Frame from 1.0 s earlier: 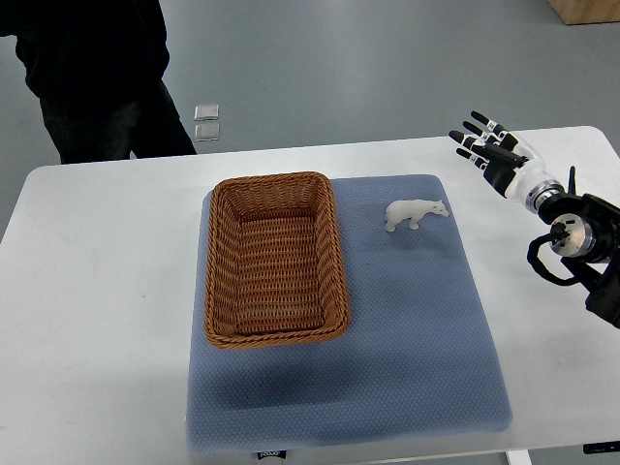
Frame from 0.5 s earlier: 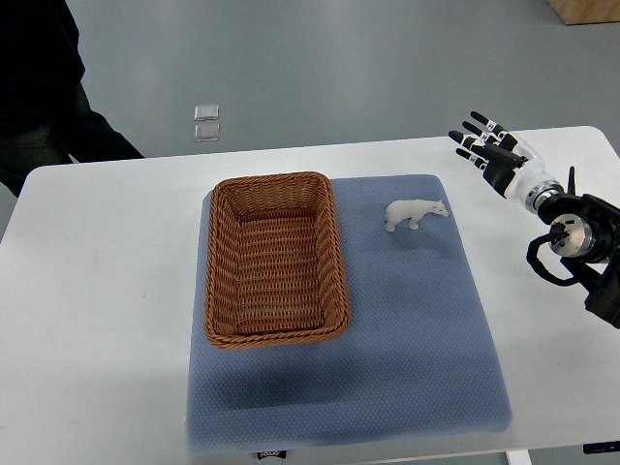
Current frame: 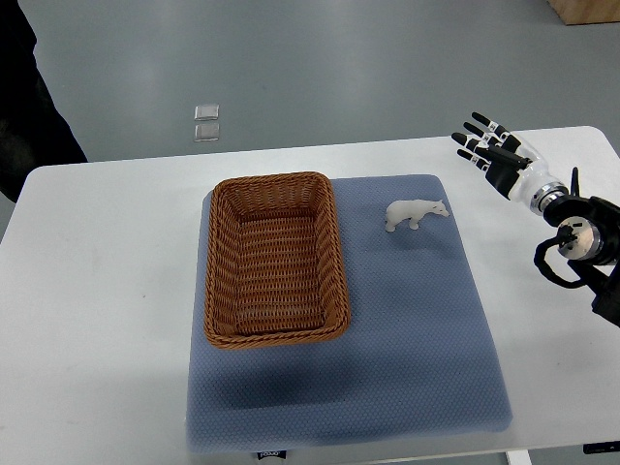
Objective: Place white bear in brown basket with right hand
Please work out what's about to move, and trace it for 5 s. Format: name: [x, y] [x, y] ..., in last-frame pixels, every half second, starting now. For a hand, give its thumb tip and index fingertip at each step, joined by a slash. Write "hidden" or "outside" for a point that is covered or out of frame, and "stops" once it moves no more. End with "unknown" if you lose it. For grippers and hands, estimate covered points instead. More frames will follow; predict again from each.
white toy bear: [416, 213] [416, 213] [416, 213] [416, 213] [416, 213] [416, 213] [416, 213] [416, 214] [415, 211] [388, 184] [319, 173]
black and white robot hand: [477, 150]/[474, 115] [485, 143]/[482, 106] [493, 140]/[492, 101] [481, 142]/[475, 97] [419, 183]/[414, 122] [416, 224]/[389, 164] [420, 233]/[389, 179] [418, 232]/[395, 194] [415, 224]/[402, 197] [391, 197]/[377, 170] [326, 185]/[301, 154]

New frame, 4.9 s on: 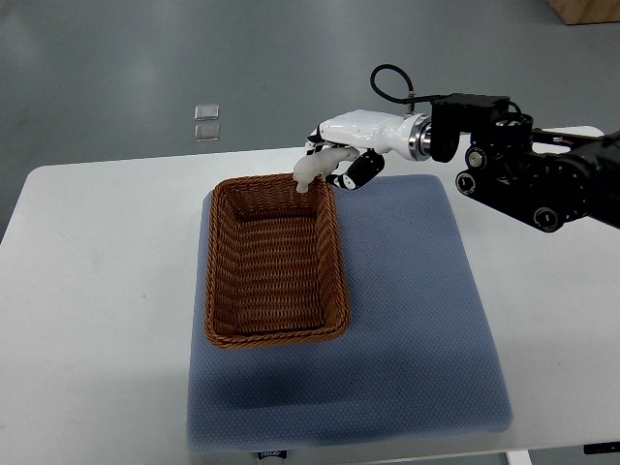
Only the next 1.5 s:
white toy bear: [322, 165] [308, 206] [302, 223] [302, 223]
black and white robot hand: [328, 179]/[308, 150] [315, 210]/[274, 170] [326, 204]/[281, 155] [356, 166]/[332, 104]

